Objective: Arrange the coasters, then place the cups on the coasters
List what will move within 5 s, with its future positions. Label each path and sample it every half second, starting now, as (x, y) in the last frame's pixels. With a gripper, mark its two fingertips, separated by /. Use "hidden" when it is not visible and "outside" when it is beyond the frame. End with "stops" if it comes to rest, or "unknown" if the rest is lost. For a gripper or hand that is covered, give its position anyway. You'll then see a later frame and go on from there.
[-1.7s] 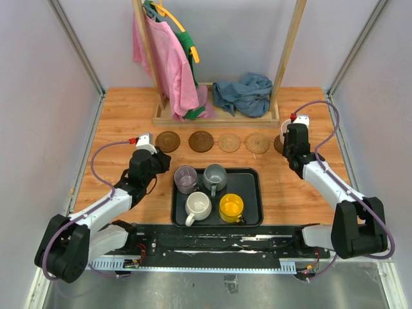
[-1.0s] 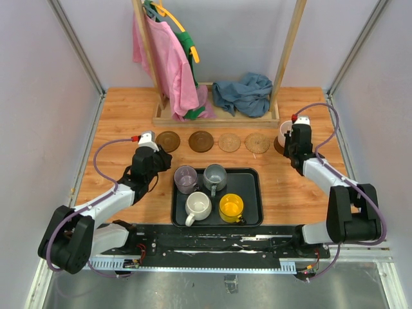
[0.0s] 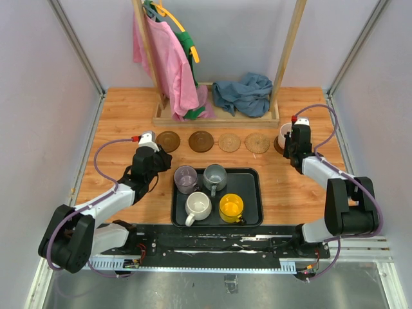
robot's left gripper: (168, 156)/(171, 156) (168, 156)/(171, 156) (168, 156)/(171, 156) (168, 154)/(170, 154) (166, 154)/(172, 153) (165, 156)/(178, 154) (165, 156)/(178, 154) (165, 162)/(179, 160) stops
robot's right gripper: (288, 149)/(291, 150) (288, 150)/(291, 150) (285, 148)/(293, 149) (281, 145)/(301, 149) (273, 149)/(296, 151) (250, 179)/(271, 172) (240, 201)/(257, 189) (236, 218)/(253, 204) (233, 224)/(248, 211) (235, 221)/(244, 213) (236, 221)/(243, 215)

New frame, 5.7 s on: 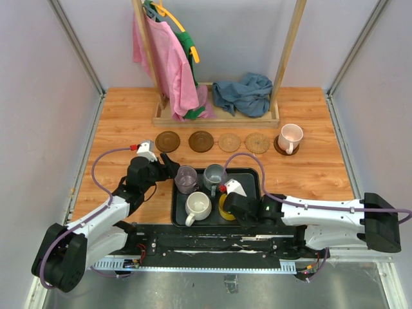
yellow glass mug: (230, 206) (243, 190) (259, 151) hidden (259, 136) stops
robot's right gripper: (239, 220)/(242, 218) (250, 205)/(253, 204) (260, 169)/(263, 168) (260, 153)/(263, 153) (257, 152)/(260, 152) (259, 151)/(262, 151) (258, 149)/(261, 149) (258, 150)/(260, 150) (258, 149)/(261, 149) (257, 149)/(261, 149) (250, 149)/(266, 150)

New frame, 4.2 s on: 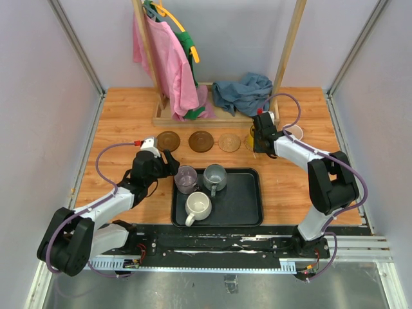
robot's right gripper: (258, 149)/(261, 149) (256, 149)/(262, 149) (251, 152)/(269, 153) (234, 162)/(255, 161) (216, 182)/(238, 177) (210, 190)/(231, 183) (217, 195)/(238, 187) (218, 195)/(234, 189) (218, 196)/(229, 191) (218, 195)/(226, 192) (219, 194)/(222, 192)

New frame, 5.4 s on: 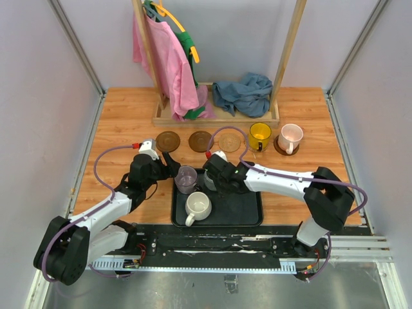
gray mug: (215, 178) hidden hidden (230, 135) stops
robot's left gripper: (165, 166)/(179, 164) (164, 165)/(179, 162) (164, 165)/(178, 163) (164, 165)/(178, 163) (164, 165)/(178, 163) (164, 165)/(178, 163) (164, 165)/(178, 163) (164, 165)/(178, 163) (164, 165)/(178, 163) (161, 164)/(178, 162) (166, 170)/(184, 170)
robot's right gripper: (220, 193)/(224, 191) (221, 171)/(225, 170) (229, 151)/(232, 150) (230, 147)/(234, 146) (230, 149)/(233, 149) (229, 150)/(233, 149) (229, 150)/(232, 150) (229, 150)/(232, 150) (223, 149)/(238, 148) (221, 147)/(242, 145) (232, 143)/(256, 141)

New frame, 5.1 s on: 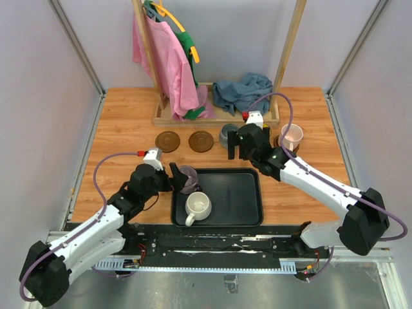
robot's left gripper: (169, 176)/(187, 176) (171, 185)/(188, 184) (175, 182)/(186, 181) (177, 173)/(188, 173) (179, 162)/(194, 163) (162, 155)/(181, 154) (157, 167)/(175, 164) (159, 172)/(179, 170) (173, 180)/(193, 180) (175, 187)/(194, 186) (174, 186)/(188, 186)
robot's right gripper: (231, 148)/(254, 146) (224, 164)/(243, 157) (212, 176)/(224, 168) (206, 185)/(215, 177) (200, 192)/(208, 183) (192, 193)/(200, 185) (186, 196)/(193, 187) (201, 181)/(210, 169) (220, 171)/(242, 157) (226, 167)/(248, 155) (224, 168)/(246, 155)

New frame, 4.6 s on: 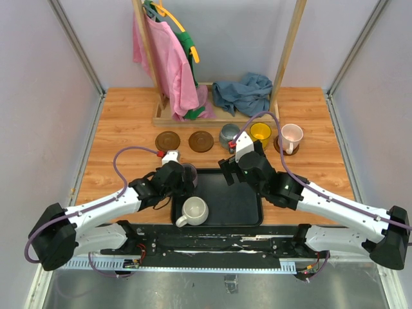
purple glass mug: (186, 177) (185, 176) (186, 177) (187, 177) (187, 177) (187, 176) (187, 173) (189, 151) (198, 135) (203, 133) (203, 134)
robot's left gripper: (175, 186)/(193, 186) (172, 187)/(186, 187) (168, 188)/(184, 188) (175, 184)/(188, 187) (175, 187)/(187, 190) (179, 189)/(182, 190) (180, 187)/(183, 188) (183, 164)/(186, 165) (191, 146)/(194, 147) (197, 145)/(199, 145) (197, 147)/(200, 147)
robot's right gripper: (226, 167)/(248, 155) (223, 168)/(246, 155) (220, 171)/(242, 158) (219, 171)/(240, 158) (219, 171)/(240, 158) (217, 172)/(238, 159) (220, 173)/(241, 161) (251, 168)/(275, 168) (264, 168)/(289, 170) (263, 167)/(289, 167) (262, 166)/(288, 166)

